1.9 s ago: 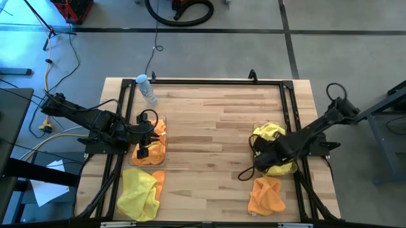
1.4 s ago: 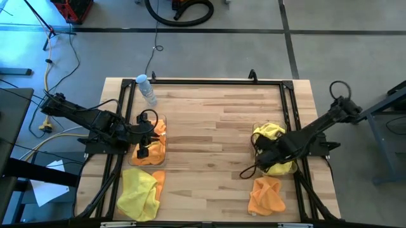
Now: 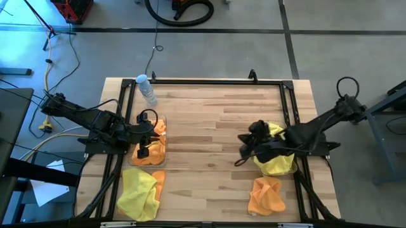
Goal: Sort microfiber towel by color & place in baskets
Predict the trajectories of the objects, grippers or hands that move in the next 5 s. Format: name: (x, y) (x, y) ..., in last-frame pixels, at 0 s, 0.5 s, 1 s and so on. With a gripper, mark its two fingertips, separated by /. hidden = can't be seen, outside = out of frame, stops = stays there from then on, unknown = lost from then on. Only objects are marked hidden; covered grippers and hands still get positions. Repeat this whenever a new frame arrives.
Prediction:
yellow microfiber towel: (138, 194) (138, 194) (138, 194) (138, 194) (138, 194) (138, 195) (138, 196) (147, 190) (162, 178) (197, 149) (204, 141)
robot's left gripper: (160, 137)/(160, 139) (160, 137)/(160, 139) (166, 144)/(166, 145) (160, 157)/(160, 157) (151, 178)/(151, 178) (146, 187)/(148, 188) (139, 190)/(146, 191) (147, 192)/(147, 192) (172, 163)/(172, 163) (210, 135)/(210, 135) (202, 129)/(202, 129)
robot's right gripper: (239, 136)/(239, 136) (226, 147)/(226, 147) (232, 138)/(232, 138) (240, 135)/(240, 135) (243, 133)/(243, 133) (243, 133)/(243, 133) (243, 134)/(243, 134) (242, 134)/(242, 134) (221, 146)/(221, 144) (214, 151)/(213, 138) (211, 140)/(214, 127)

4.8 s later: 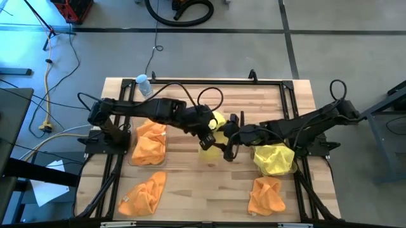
yellow microfiber towel: (213, 138) (198, 143) (208, 142) (219, 139) (252, 140) (281, 143) (283, 150) (274, 149) stops
robot's left gripper: (212, 133)/(212, 133) (206, 129)/(206, 129) (212, 127)/(212, 127) (212, 121)/(212, 123) (194, 123)/(195, 126) (184, 130)/(186, 132) (185, 129)/(186, 131) (184, 132)/(186, 134) (184, 135)/(185, 137) (184, 139)/(185, 141) (181, 143)/(182, 144)
robot's right gripper: (210, 143)/(213, 131) (209, 133)/(214, 121) (209, 133)/(211, 128) (226, 130)/(226, 130) (271, 123)/(271, 123) (289, 144)/(289, 144) (286, 140)/(286, 140) (270, 145)/(270, 145) (267, 148)/(269, 144) (271, 144)/(274, 138) (266, 148)/(268, 142)

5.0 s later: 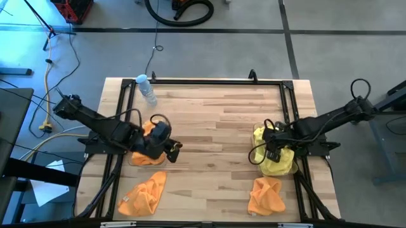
orange microfiber towel with white tag: (144, 196) (144, 196) (144, 196) (150, 193) (166, 184) (167, 146) (157, 130) (151, 135) (150, 137) stops
robot's left gripper: (181, 143)/(182, 144) (168, 158)/(170, 159) (156, 180)/(159, 181) (152, 198)/(155, 199) (162, 186)/(162, 186) (161, 140)/(161, 140) (147, 119)/(147, 119) (134, 127)/(134, 127) (146, 138)/(146, 138) (153, 139)/(153, 140) (153, 135)/(154, 139)
robot's right gripper: (266, 148)/(268, 142) (269, 148)/(270, 143) (275, 142)/(276, 137) (270, 142)/(271, 136) (265, 139)/(267, 133) (252, 139)/(254, 134) (241, 147)/(244, 143) (233, 144)/(236, 141) (227, 142)/(231, 138) stops

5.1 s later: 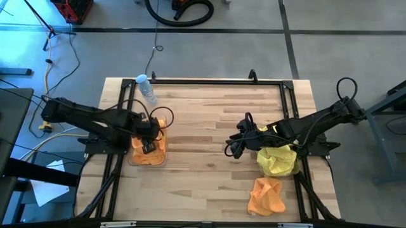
robot's left gripper: (152, 134)/(154, 138) (152, 133)/(154, 138) (152, 131)/(154, 136) (156, 127)/(157, 132) (157, 132)/(157, 136) (163, 125)/(164, 130) (179, 146)/(180, 151) (182, 161)/(183, 166) (168, 156)/(168, 161) (164, 152)/(163, 158) (164, 152)/(163, 157)
robot's right gripper: (226, 142)/(230, 138) (226, 142)/(230, 138) (226, 142)/(230, 138) (226, 140)/(230, 137) (227, 140)/(230, 136) (227, 140)/(230, 136) (227, 144)/(230, 140) (222, 150)/(224, 147) (230, 161)/(230, 161) (252, 179)/(253, 179) (261, 200)/(271, 199)

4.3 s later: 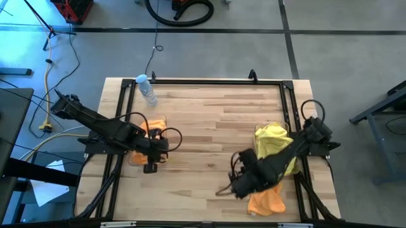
orange microfiber towel: (266, 196) (263, 196) (261, 195) (253, 192) (225, 175) (208, 157) (198, 143) (193, 141) (189, 138) (166, 137) (150, 137)
robot's left gripper: (164, 153)/(164, 158) (164, 152)/(163, 157) (166, 153)/(165, 158) (169, 151)/(169, 156) (174, 148)/(175, 154) (188, 147)/(188, 158) (197, 146)/(199, 158) (199, 149)/(199, 151) (197, 148)/(197, 149) (143, 129)/(143, 130) (147, 148)/(147, 149)
robot's right gripper: (248, 169)/(248, 169) (260, 196)/(266, 195) (260, 202)/(270, 201) (246, 198)/(248, 198) (225, 183)/(225, 183) (210, 163)/(210, 162) (197, 151)/(198, 150) (196, 148)/(196, 147) (200, 151)/(202, 145) (214, 143)/(220, 135) (206, 140)/(212, 134)

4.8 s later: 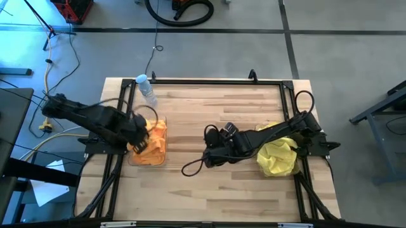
robot's left gripper: (140, 138)/(140, 138) (149, 148)/(150, 150) (145, 144)/(147, 151) (140, 143)/(142, 149) (141, 140)/(143, 146) (142, 142)/(144, 146) (141, 134)/(143, 138) (150, 134)/(152, 139) (147, 142)/(149, 146) (144, 136)/(146, 140) (144, 130)/(147, 134)
robot's right gripper: (209, 143)/(215, 136) (204, 135)/(211, 130) (205, 131)/(212, 126) stops

